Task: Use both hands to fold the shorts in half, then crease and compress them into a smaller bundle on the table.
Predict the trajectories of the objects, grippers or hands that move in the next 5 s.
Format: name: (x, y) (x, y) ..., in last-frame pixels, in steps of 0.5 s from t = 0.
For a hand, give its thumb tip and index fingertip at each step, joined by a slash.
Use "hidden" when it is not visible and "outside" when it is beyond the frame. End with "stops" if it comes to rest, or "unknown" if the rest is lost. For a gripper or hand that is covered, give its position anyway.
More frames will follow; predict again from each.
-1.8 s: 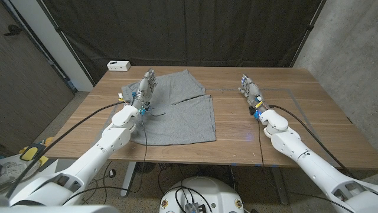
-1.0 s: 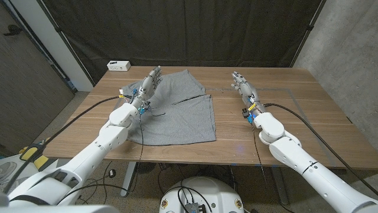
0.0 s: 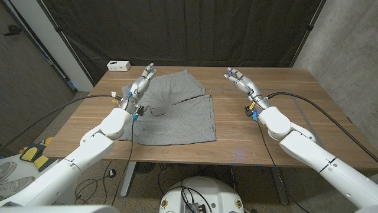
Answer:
left robot hand: (156, 69)/(152, 63) (154, 72)/(148, 64) (152, 76)/(145, 65) (150, 81)/(141, 69) (147, 86)/(137, 73) (143, 92)/(132, 78) (140, 99)/(129, 84) (138, 107)/(126, 92) (136, 115)/(125, 99) (135, 121)/(125, 103) (133, 127)/(126, 106)
right robot hand: (224, 75)/(229, 69) (219, 78)/(223, 69) (213, 81)/(217, 70) (208, 88)/(211, 75) (202, 94)/(205, 80) (196, 100)/(200, 85) (193, 107)/(197, 92) (190, 114)/(195, 98) (188, 121)/(192, 104) (190, 127)/(193, 108) (194, 133)/(195, 112)

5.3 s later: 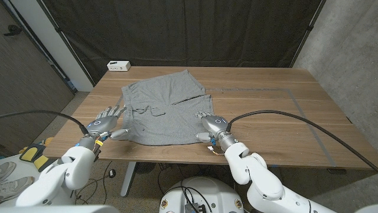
grey shorts: (168, 110) (168, 110) (168, 110) (168, 110) (168, 109) (168, 109) (169, 109) (171, 111) (172, 114) stops
left robot hand: (131, 130)/(126, 108) (127, 135)/(126, 111) (124, 137)/(124, 115) (126, 137)/(124, 120) (126, 135)/(125, 123) (129, 132)/(126, 123) (130, 130)/(129, 121) (132, 128)/(131, 117) (133, 127)/(132, 116) (134, 132)/(134, 119) (136, 138)/(136, 123)
right robot hand: (197, 136)/(196, 114) (200, 139)/(197, 118) (203, 141)/(200, 121) (207, 141)/(203, 123) (210, 140)/(206, 125) (211, 137)/(208, 130) (213, 135)/(211, 130) (217, 134)/(216, 128) (220, 133)/(219, 127) stops

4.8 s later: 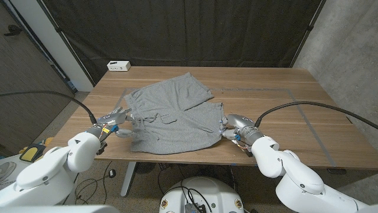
grey shorts: (174, 115) (174, 115) (174, 115) (174, 115) (174, 114) (173, 111) (173, 110) (173, 109) (173, 109) (174, 107) (175, 106)
left robot hand: (135, 134)/(135, 121) (136, 142)/(136, 126) (138, 141)/(140, 130) (139, 140)/(142, 133) (139, 138)/(141, 131) (135, 133)/(136, 125) (130, 130)/(130, 122) (124, 129)/(125, 120) (120, 127)/(121, 119) (121, 124)/(123, 117) (123, 120)/(126, 113)
right robot hand: (223, 133)/(221, 128) (221, 134)/(220, 128) (221, 133)/(220, 128) (220, 133)/(220, 127) (222, 128)/(221, 123) (223, 121)/(222, 117) (221, 113)/(220, 109) (218, 104)/(216, 99) (214, 94)/(212, 90) (208, 85)/(205, 81) (202, 77)/(199, 73)

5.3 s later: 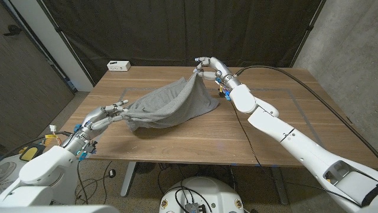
grey shorts: (174, 104) (171, 103) (167, 101) (166, 100) (165, 99) (163, 98) (161, 97) (156, 94) (151, 93) (149, 95) (149, 97)
left robot hand: (125, 117)/(128, 111) (118, 109)/(121, 107) (113, 109)/(115, 106) (112, 114)/(113, 110) (114, 115)/(114, 112) (112, 116)/(112, 112) (110, 110)/(109, 106) (105, 100)/(103, 97) (98, 96)/(95, 93) (96, 97)/(94, 95) (96, 98)/(94, 97)
right robot hand: (198, 73)/(195, 70) (195, 71)/(192, 69) (198, 66)/(195, 63) (198, 61)/(194, 59) (194, 59)/(190, 57) (190, 57)/(187, 55) (188, 57)/(185, 55) (186, 57)/(183, 56) (183, 57)/(180, 56) (181, 61)/(178, 60) (183, 68)/(181, 67)

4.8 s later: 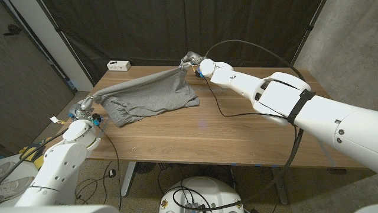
left robot hand: (96, 98)/(94, 96) (96, 98)/(93, 98) (96, 101)/(93, 100) (95, 104)/(92, 102) (92, 94)/(89, 96) (101, 83)/(91, 86) (111, 84)/(96, 83) (118, 90)/(99, 85) (122, 98)/(101, 88) (122, 105)/(104, 93) (126, 109)/(108, 96)
right robot hand: (182, 67)/(180, 65) (184, 71)/(182, 69) (185, 71)/(182, 71) (185, 70)/(182, 69) (189, 66)/(186, 66) (195, 69)/(192, 68) (193, 74)/(190, 70) (182, 75)/(179, 68) (176, 80)/(172, 71) (173, 88)/(169, 79) (170, 93)/(165, 85)

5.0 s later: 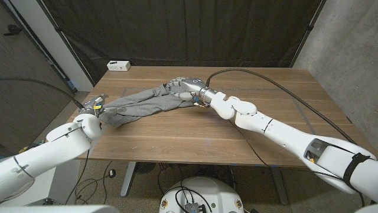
left robot hand: (126, 109)/(108, 96) (127, 112)/(112, 97) (127, 114)/(116, 99) (126, 117)/(120, 104) (125, 117)/(120, 107) (125, 114)/(119, 105) (126, 112)/(120, 104) (130, 108)/(123, 101) (134, 105)/(128, 98) (137, 104)/(131, 98) (137, 107)/(132, 101)
right robot hand: (170, 93)/(165, 85) (170, 99)/(167, 90) (171, 101)/(168, 93) (172, 102)/(170, 96) (172, 104)/(170, 100) (172, 107)/(169, 103) (172, 110)/(169, 106) stops

